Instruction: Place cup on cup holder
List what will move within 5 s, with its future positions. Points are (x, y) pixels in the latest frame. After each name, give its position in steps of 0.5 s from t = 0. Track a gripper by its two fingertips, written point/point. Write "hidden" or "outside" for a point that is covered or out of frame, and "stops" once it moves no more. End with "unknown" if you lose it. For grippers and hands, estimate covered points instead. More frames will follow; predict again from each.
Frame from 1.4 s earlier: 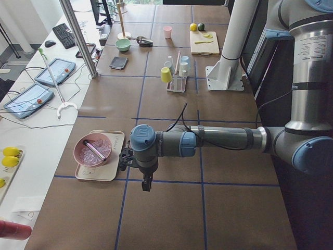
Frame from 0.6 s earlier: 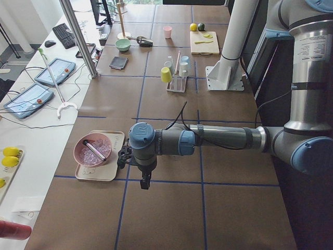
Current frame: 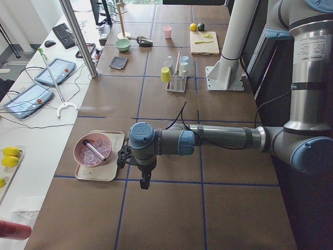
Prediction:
robot's left gripper: (147, 185)/(151, 166) (138, 175)/(143, 157) (137, 165)/(142, 148) (138, 147)/(143, 132) (138, 141)/(144, 128) (140, 140)/(145, 127) (147, 141)/(153, 128) (153, 144)/(157, 132) (151, 144)/(155, 132) (151, 145)/(155, 132) (155, 147)/(158, 135)
robot's right gripper: outside (164, 2)/outside (161, 12)/(161, 8) (157, 19)/(158, 14) (156, 25)/(156, 20) (159, 30)/(159, 25) (162, 33)/(162, 28) (165, 34)/(165, 29) (167, 36)/(167, 31) (168, 37)/(168, 32) (169, 37)/(169, 33)

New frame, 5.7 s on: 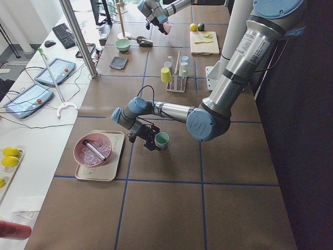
green cup: (162, 141) (163, 140) (161, 135) (158, 128) (153, 119) (145, 105) (141, 98) (144, 84) (147, 70) (161, 61) (174, 53)
pink cup: (166, 28) (162, 24) (159, 25) (156, 27) (153, 30) (150, 32) (146, 31) (146, 32) (147, 33) (154, 38) (162, 43)
robot's left gripper: (162, 150)/(165, 138) (165, 150)/(167, 138) (165, 149)/(167, 138) (163, 143)/(165, 134) (153, 127)/(157, 118) (142, 111)/(149, 103) (137, 102)/(145, 96) (139, 84)/(147, 78) (139, 68)/(149, 64) (153, 58)/(163, 56) (170, 52)/(180, 50)
robot's right gripper: (167, 34)/(167, 30) (162, 29)/(161, 26) (158, 29)/(157, 26) (156, 30)/(153, 29) (155, 35)/(150, 34) (152, 36)/(147, 35) (149, 34)/(142, 34) (147, 34)/(139, 32) (149, 36)/(142, 35) (157, 37)/(149, 37) (163, 42)/(155, 43)

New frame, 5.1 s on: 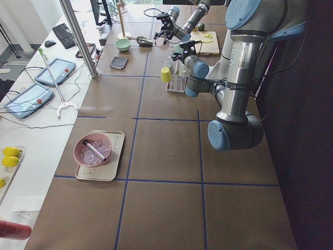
green cup: (177, 51) (179, 58) (181, 63) (181, 63) (182, 63) (183, 66) (184, 72) (184, 77) stops
pink cup: (163, 44) (164, 48) (165, 52) (166, 53) (167, 54) (168, 56) (168, 58) stops
robot's left gripper: (173, 52)/(182, 49) (176, 61)/(186, 59) (176, 62)/(185, 60) (177, 61)/(185, 60) (177, 62)/(186, 60) (178, 64)/(186, 63) (178, 67)/(187, 65) (177, 67)/(189, 64) (175, 63)/(187, 60) (164, 54)/(177, 51) (144, 64)/(156, 60)
robot's right gripper: (163, 44)/(155, 44) (165, 50)/(157, 50) (168, 54)/(160, 54) (171, 56)/(163, 57) (171, 56)/(163, 56) (171, 55)/(163, 55) (173, 54)/(161, 54) (170, 52)/(159, 52) (162, 51)/(152, 50) (155, 51)/(146, 49) (149, 50)/(142, 47)

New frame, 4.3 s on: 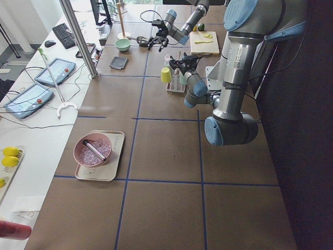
robot's left gripper: (171, 56)/(184, 54) (152, 58)/(164, 54) (140, 72)/(152, 67) (138, 88)/(149, 82) (143, 100)/(152, 92) (143, 115)/(152, 106) (143, 140)/(151, 128) (147, 165)/(150, 148) (154, 175)/(151, 156) (153, 185)/(151, 165) (153, 190)/(155, 170)
robot's right gripper: (159, 51)/(149, 50) (152, 50)/(143, 48) (148, 51)/(141, 46) (149, 50)/(144, 45) (151, 46)/(146, 40) (152, 38)/(148, 33) (155, 29)/(153, 24) (157, 17)/(158, 13) (164, 9)/(165, 5) (170, 5)/(170, 1) (172, 2)/outside

